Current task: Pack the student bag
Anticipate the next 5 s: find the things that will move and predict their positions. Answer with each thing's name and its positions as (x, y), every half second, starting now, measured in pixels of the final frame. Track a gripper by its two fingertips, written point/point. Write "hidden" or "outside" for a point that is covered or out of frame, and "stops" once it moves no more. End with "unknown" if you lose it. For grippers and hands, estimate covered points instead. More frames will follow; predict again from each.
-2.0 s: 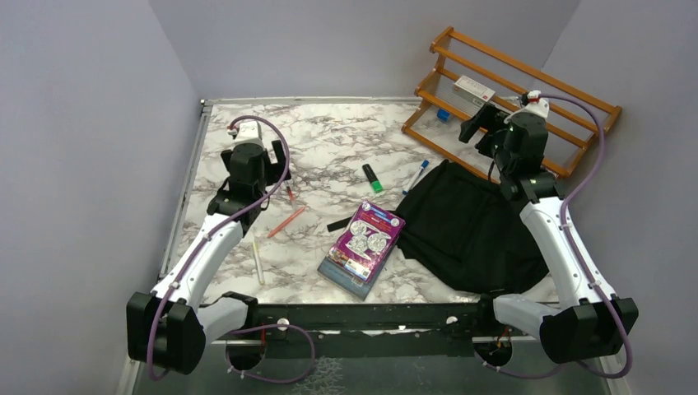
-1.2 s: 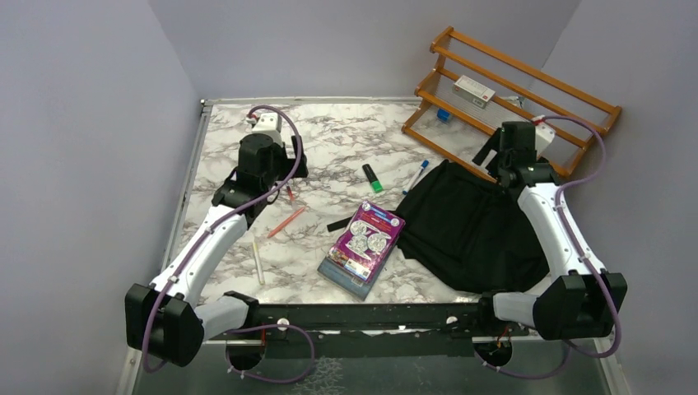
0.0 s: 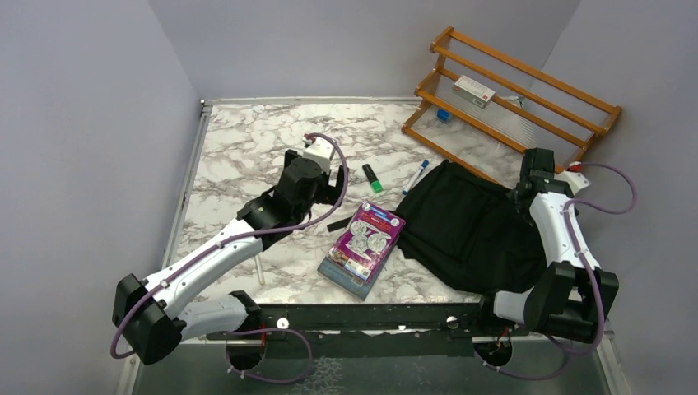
black backpack: (472, 229) (472, 229) (472, 229) (479, 220) (485, 211) (521, 175) (489, 126) (390, 120) (354, 146) (364, 192) (364, 195)
robot's left gripper: (307, 171)/(340, 182) (315, 176)/(347, 188) (316, 179)/(348, 192) (313, 179)/(344, 191) (317, 177)/(346, 189) (314, 173)/(343, 182) (301, 153)/(333, 159) (280, 147)/(315, 149) (256, 149)/(293, 149) (277, 157)/(311, 160) (299, 167)/(330, 172)
robot's right gripper: (524, 206)/(545, 231) (521, 220)/(543, 245) (506, 227)/(522, 249) (512, 233)/(512, 233) (531, 195)/(531, 195) (546, 150)/(546, 150) (520, 100)/(520, 100) (395, 83)/(395, 83) (360, 131)/(360, 131) (387, 164)/(398, 171) (396, 179)/(415, 181)

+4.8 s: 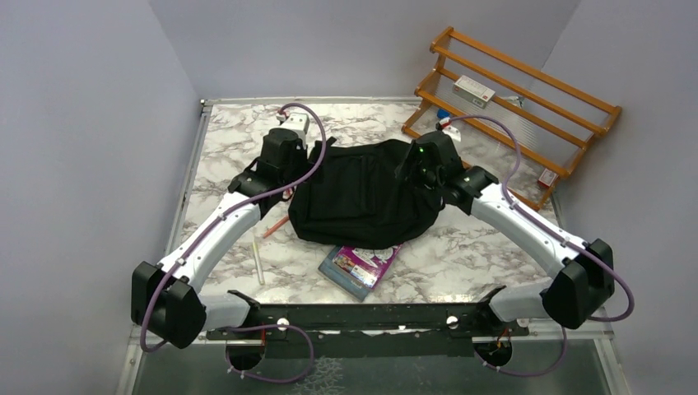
robot's left gripper: (289, 162)/(322, 166) (304, 169)/(335, 173) (304, 170)/(334, 173) (305, 170)/(335, 174) (306, 170)/(336, 174) (327, 174)/(351, 188) (353, 197)/(366, 226) (371, 215)/(376, 237) (385, 242)/(385, 242) (383, 247)/(383, 247) (381, 249)/(381, 249)
robot's right gripper: (398, 170)/(416, 177) (380, 201)/(397, 195) (360, 224)/(372, 213) (364, 219)/(371, 213) (371, 213)/(371, 213) (376, 198)/(376, 198) (378, 190)/(378, 190) (384, 199)/(384, 199) (394, 215)/(394, 215) (426, 206)/(426, 206) (446, 189)/(446, 189)

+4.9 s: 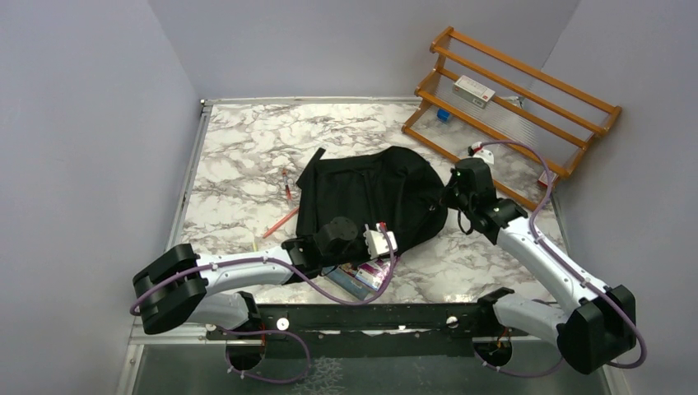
robot's left gripper: (381, 249)/(381, 249) (381, 246)/(381, 246) (371, 221)/(385, 250) (372, 174)/(398, 193) (388, 181)/(408, 198) (389, 184)/(404, 196) (383, 169)/(403, 184) (389, 176)/(406, 190) (387, 183)/(405, 198) (402, 191)/(402, 191) (405, 211)/(405, 211)
robot's right gripper: (445, 190)/(445, 190) (439, 172)/(439, 172) (415, 153)/(415, 153) (409, 157)/(409, 157) (410, 157)/(410, 157) (409, 158)/(409, 158) (409, 160)/(409, 160) (409, 161)/(409, 161) (409, 161)/(409, 161) (414, 159)/(414, 159) (419, 142)/(419, 142)

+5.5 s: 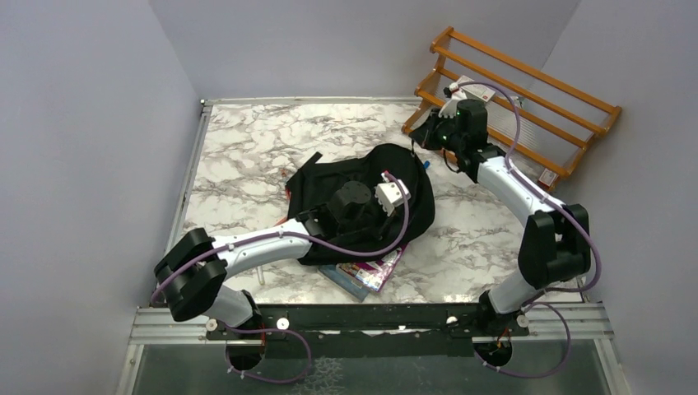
robot's left gripper: (402, 219)/(402, 219) (395, 221)/(395, 221) (378, 211)/(389, 223) (355, 167)/(380, 183) (368, 147)/(380, 167) (385, 141)/(390, 159) (398, 147)/(399, 157) (399, 151)/(400, 152) (400, 151)/(400, 151) (398, 141)/(398, 141) (397, 141)/(397, 141)
robot's right gripper: (412, 133)/(412, 133) (395, 125)/(395, 125) (388, 124)/(388, 124) (389, 126)/(389, 126) (387, 140)/(387, 140) (388, 145)/(388, 145) (389, 145)/(389, 145) (389, 146)/(389, 146) (396, 143)/(402, 130) (410, 149)/(424, 145) (393, 162)/(406, 158)

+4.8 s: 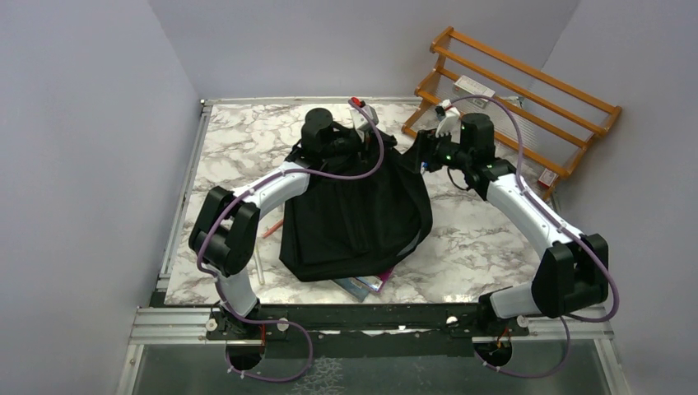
robot's left gripper: (397, 141)/(397, 141) (396, 141)/(396, 141) (395, 138)/(395, 138) (394, 136)/(394, 136) (373, 131)/(373, 131) (346, 138)/(346, 138) (337, 150)/(337, 150) (322, 150)/(330, 150) (319, 145)/(345, 147) (317, 154)/(345, 156) (331, 155)/(359, 160)
robot's right gripper: (396, 160)/(411, 157) (393, 162)/(405, 158) (390, 161)/(403, 157) (398, 159)/(400, 158) (406, 157)/(406, 157) (407, 155)/(407, 155) (407, 158)/(407, 158) (412, 157)/(412, 157) (411, 166)/(421, 166) (415, 184)/(435, 184) (436, 186)/(441, 187)

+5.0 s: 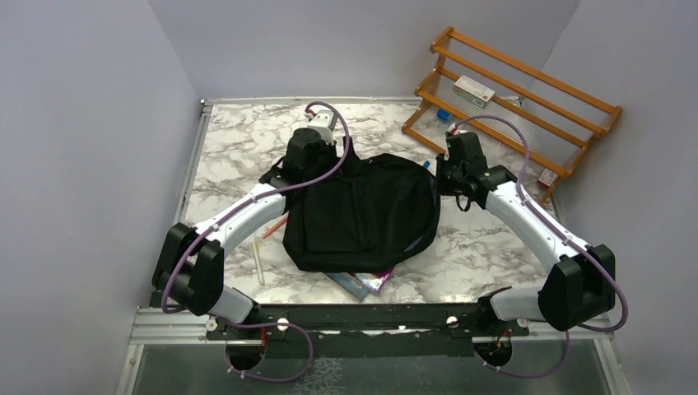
robot's left gripper: (331, 155)/(359, 160) (360, 162)/(386, 172) (402, 182)/(424, 191) (423, 197)/(439, 204) (416, 201)/(436, 209) (420, 200)/(430, 204) (422, 195)/(422, 195) (400, 184)/(402, 185) (408, 191)/(419, 198) (414, 199)/(427, 207) (398, 200)/(419, 216)
robot's right gripper: (436, 186)/(441, 186) (441, 190)/(441, 190) (446, 196)/(446, 196) (441, 197)/(441, 197) (439, 196)/(439, 196) (438, 197)/(438, 197) (439, 202)/(439, 202) (448, 207)/(448, 207) (448, 216)/(448, 216) (449, 206)/(452, 208) (442, 209)/(451, 214)

